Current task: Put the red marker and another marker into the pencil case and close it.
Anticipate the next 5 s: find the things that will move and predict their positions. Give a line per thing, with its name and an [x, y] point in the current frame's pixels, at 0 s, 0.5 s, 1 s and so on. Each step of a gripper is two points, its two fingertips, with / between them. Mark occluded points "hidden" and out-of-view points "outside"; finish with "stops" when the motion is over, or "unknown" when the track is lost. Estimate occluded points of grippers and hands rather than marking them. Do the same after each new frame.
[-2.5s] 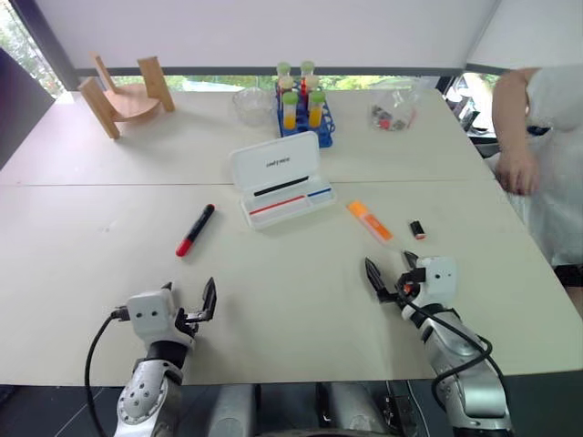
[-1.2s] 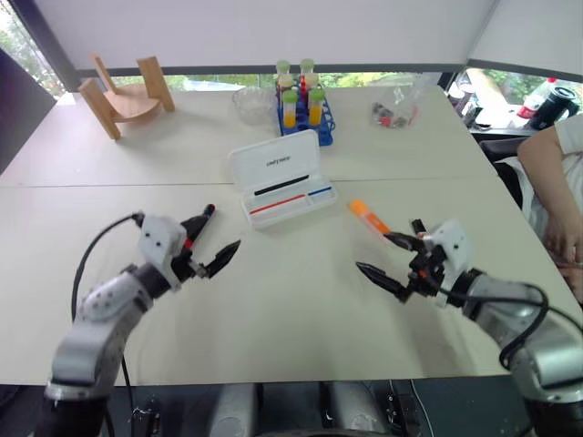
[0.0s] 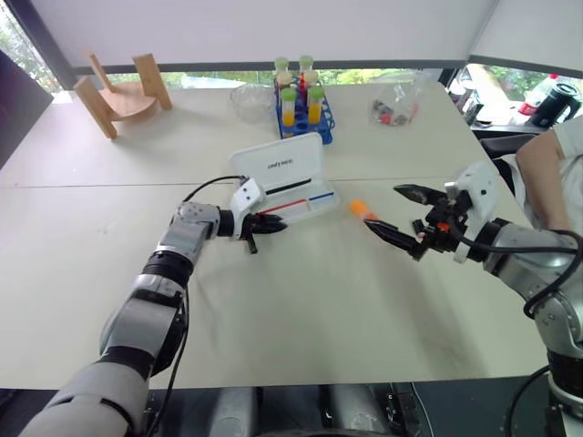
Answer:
translucent white pencil case: [284, 181] [270, 225] [268, 230] [268, 230] [268, 230] [268, 230] [268, 230] [266, 230] [262, 230] stops
black marker with red cap: hidden [196, 230] [196, 230] [195, 230] [189, 230] [208, 227] [263, 231] [265, 244] [261, 248] stops
orange highlighter: [373, 220] [373, 220] [373, 220] [373, 220] [373, 220] [373, 220] [373, 220] [371, 220] [369, 218] [329, 233] [269, 256]
left gripper: [283, 218]/[288, 226] [255, 263]/[258, 272] [237, 250]/[241, 270] [174, 210]/[195, 229] [179, 225]/[199, 233] [205, 224]/[213, 231] [263, 221]/[264, 242] [247, 230]/[248, 268] [194, 242]/[205, 287] [172, 239]/[188, 285] [159, 237]/[176, 284]
right gripper: [363, 219]/[393, 188] [363, 209]/[392, 176] [358, 208]/[385, 174] [354, 224]/[375, 186] [358, 263]/[363, 213] [359, 264]/[362, 213] [361, 260]/[369, 210] [360, 252]/[373, 210] [350, 231]/[370, 209] [317, 238]/[328, 224] [260, 265]/[265, 247]

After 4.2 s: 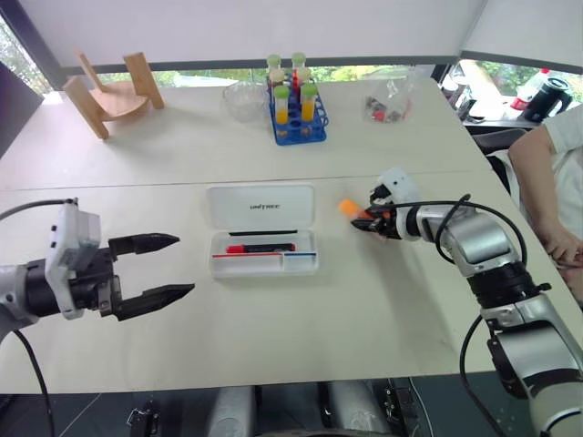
orange highlighter: [365, 218] [305, 242] [245, 266] [244, 263] [242, 264] [240, 264] [242, 264] stops
small black eraser: hidden hidden [414, 224] [414, 224] [411, 222] [408, 221] [370, 233] [309, 254] [299, 258] [305, 261] [307, 261]
left gripper: [179, 239]/[195, 286] [167, 238]/[183, 285] [154, 237]/[171, 283] [160, 237]/[178, 286] [175, 229]/[192, 276] [189, 225]/[204, 272] [194, 227]/[208, 275] [196, 232]/[212, 279] [184, 231]/[203, 273] [169, 218]/[188, 247] [189, 186]/[191, 189]
right gripper: [351, 222]/[365, 210] [294, 249]/[303, 233] [237, 276]/[240, 256] [234, 270]/[238, 239] [333, 241]/[353, 215] [397, 226]/[421, 214] [363, 239]/[373, 231] [307, 259]/[303, 252] [298, 256]/[295, 234] [309, 248]/[312, 205] [334, 232]/[345, 190]

